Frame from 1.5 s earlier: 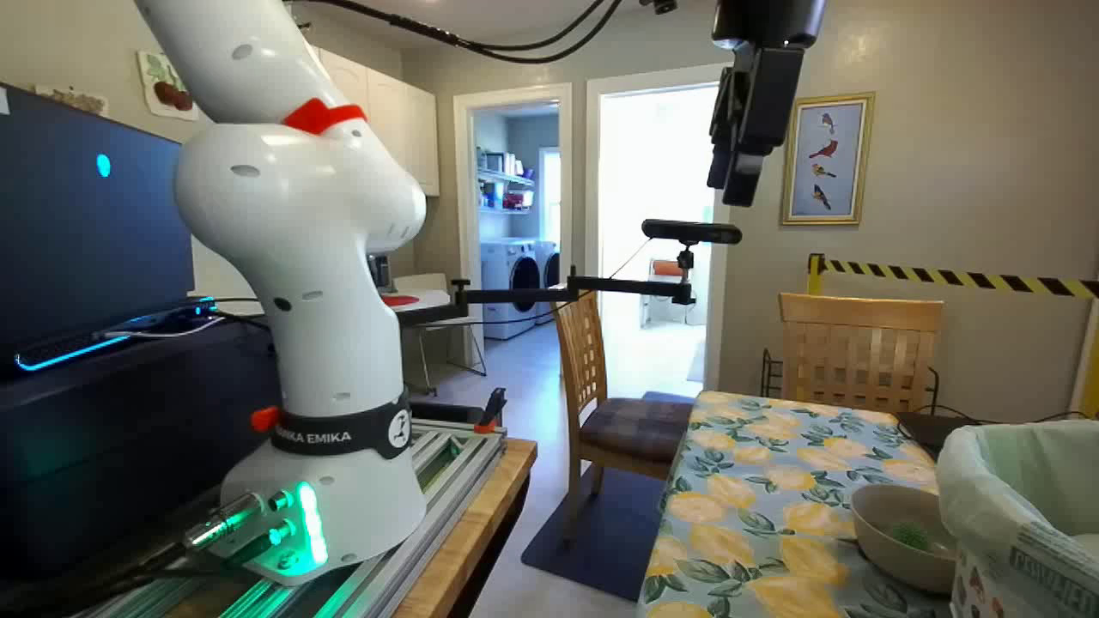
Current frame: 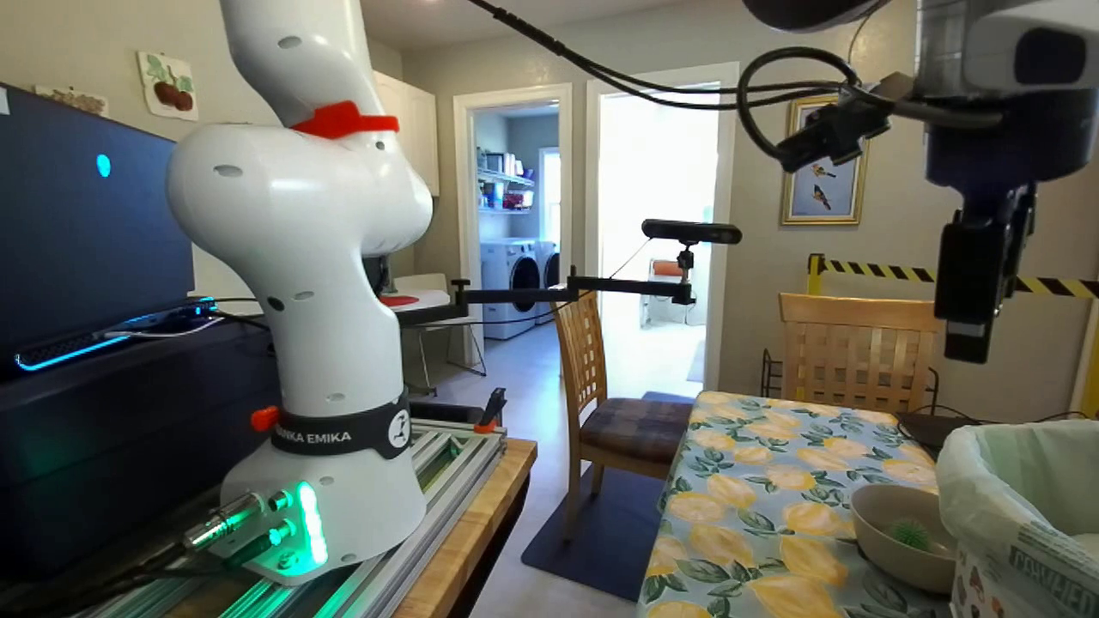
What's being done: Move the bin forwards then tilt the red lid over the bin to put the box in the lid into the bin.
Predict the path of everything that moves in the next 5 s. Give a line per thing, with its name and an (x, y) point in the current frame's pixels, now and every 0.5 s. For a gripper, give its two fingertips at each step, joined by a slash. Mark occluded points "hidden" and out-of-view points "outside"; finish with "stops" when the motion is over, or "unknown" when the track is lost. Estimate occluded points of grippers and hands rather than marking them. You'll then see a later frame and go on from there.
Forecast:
white bin with green liner: (1068, 570) (1068, 570) (1068, 570) (1068, 570) (1071, 570) (1072, 566) (1038, 545) (994, 518) (960, 491) (921, 487) (907, 512)
gripper: (969, 360)/(993, 301) (1000, 436)/(1078, 380) (991, 454)/(1076, 400) (984, 547)/(1082, 498) (1023, 593)/(1097, 558) (1074, 587)/(1093, 578) outside outside (1042, 422)/(1042, 422) (939, 415)/(939, 415) (911, 443)/(911, 443)

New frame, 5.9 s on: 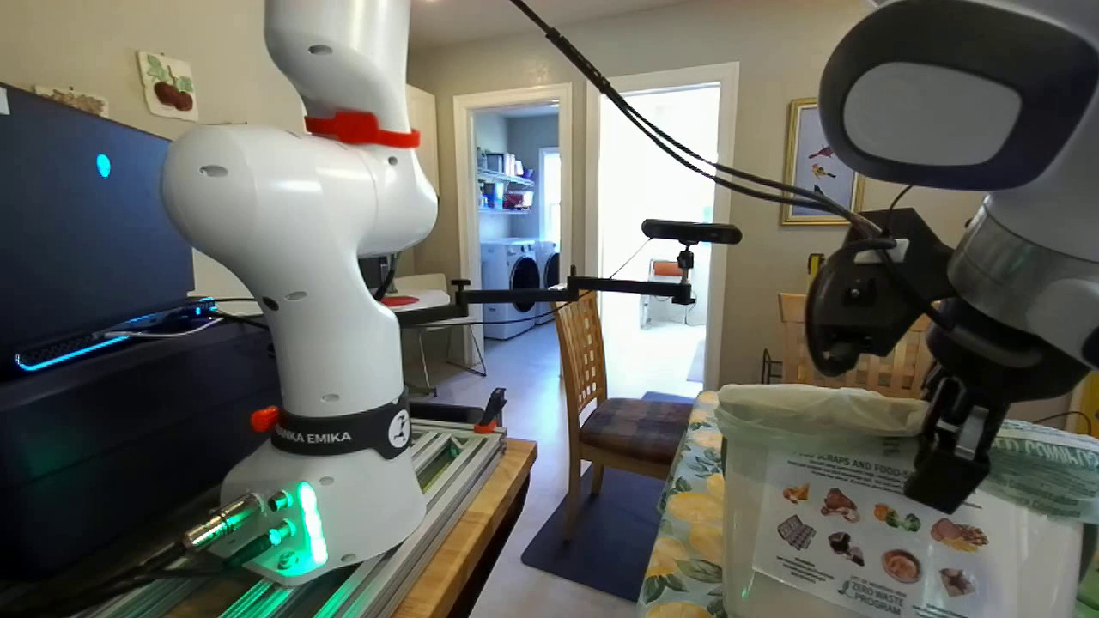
white bin with green liner: (905, 534) (907, 542) (905, 548) stops
gripper: (913, 464)/(913, 464) (931, 490)/(931, 490) (936, 534)/(936, 534) (979, 605)/(979, 605) (1024, 612)/(1024, 612) (985, 581)/(985, 581) (1001, 595)/(973, 551) (966, 556)/(970, 481) (900, 541)/(976, 486) (844, 607)/(970, 575) outside

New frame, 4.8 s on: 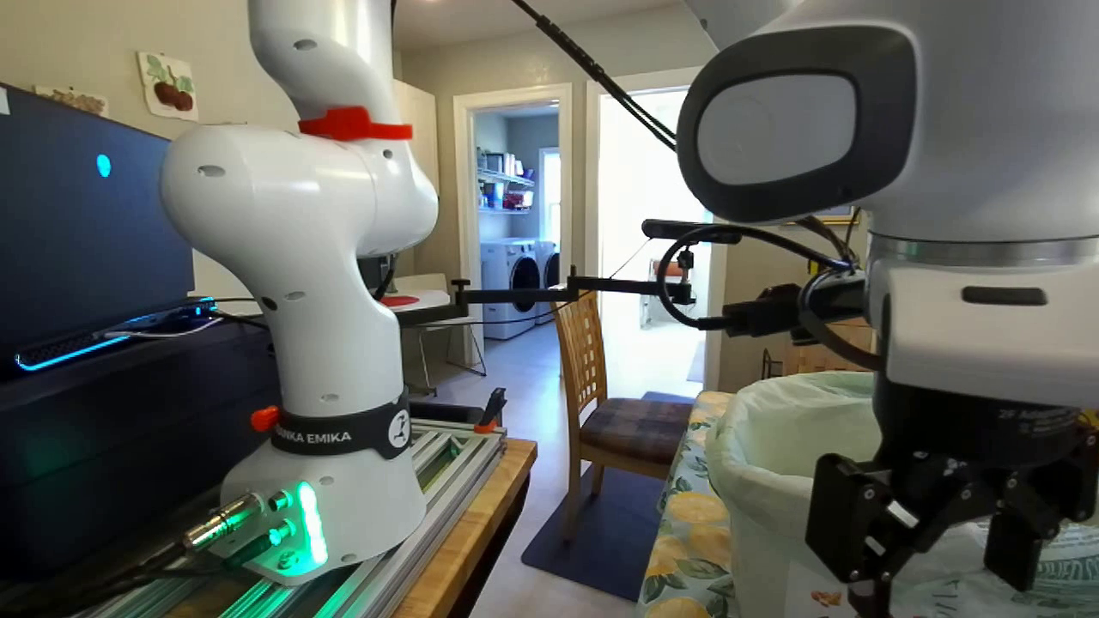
gripper: outside/(999, 584) outside outside outside outside outside outside outside outside outside outside

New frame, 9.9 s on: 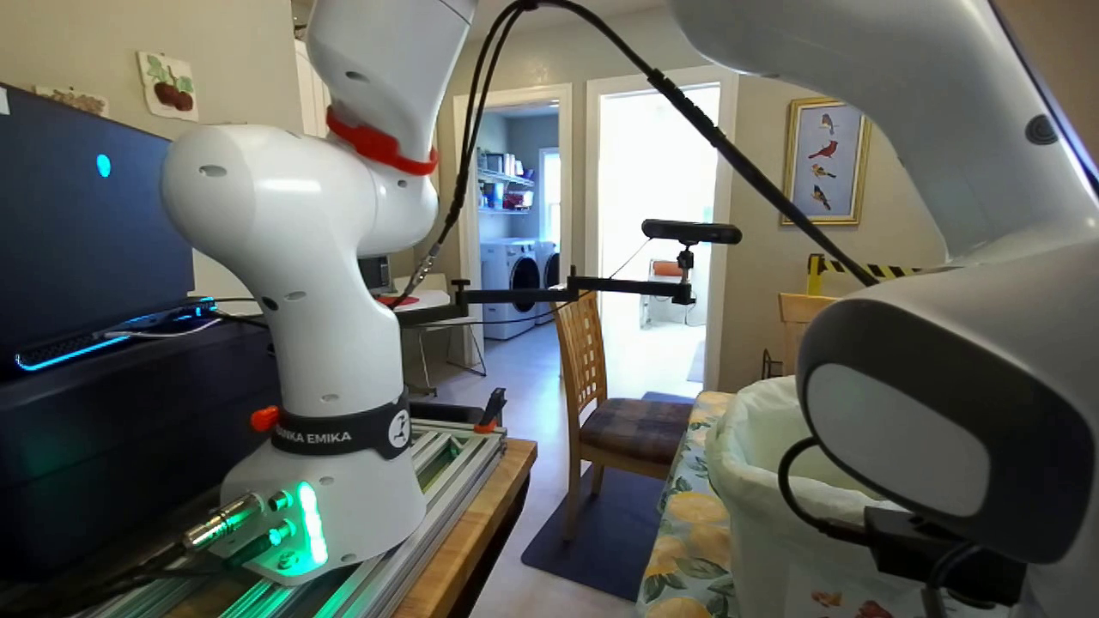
red lid: hidden hidden hidden hidden hidden hidden hidden (1096, 524) (1073, 436) (1054, 399) (1054, 396)
gripper: outside outside outside outside outside outside outside (1076, 555)/(1083, 554) (1025, 436)/(1028, 434) (1017, 404)/(1020, 402) (1016, 411)/(1019, 409)

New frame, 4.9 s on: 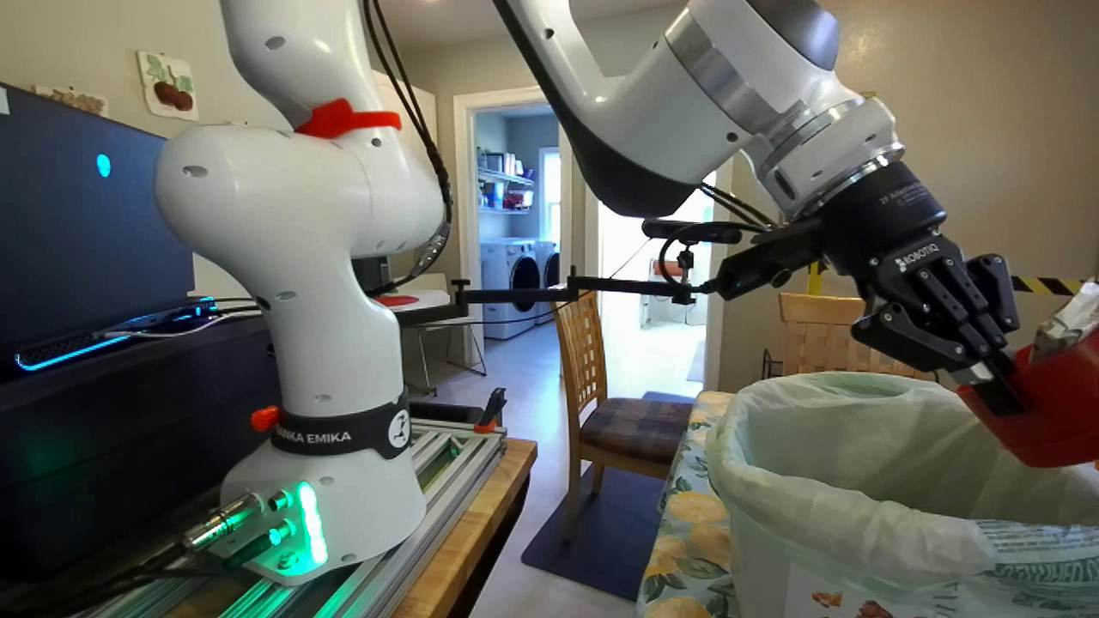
red lid: (1054, 395) (1054, 398) (1060, 379) (1056, 362) (1042, 364) (1033, 346) (1026, 329) (1005, 336) (974, 345) (976, 313) (1003, 254)
small white box: (1070, 338) (1057, 338) (1039, 314) (1003, 303) (975, 310) (954, 300) (949, 286) (950, 287) hidden hidden hidden
gripper: (1019, 409)/(1021, 407) (1017, 412)/(1019, 410) (1028, 391)/(1031, 390) (1017, 361)/(1020, 360) (988, 366)/(991, 366) (976, 340)/(979, 340) (980, 305)/(982, 305) (957, 328)/(959, 327) (910, 328)/(912, 329) (904, 280)/(907, 282) (935, 221)/(939, 222)

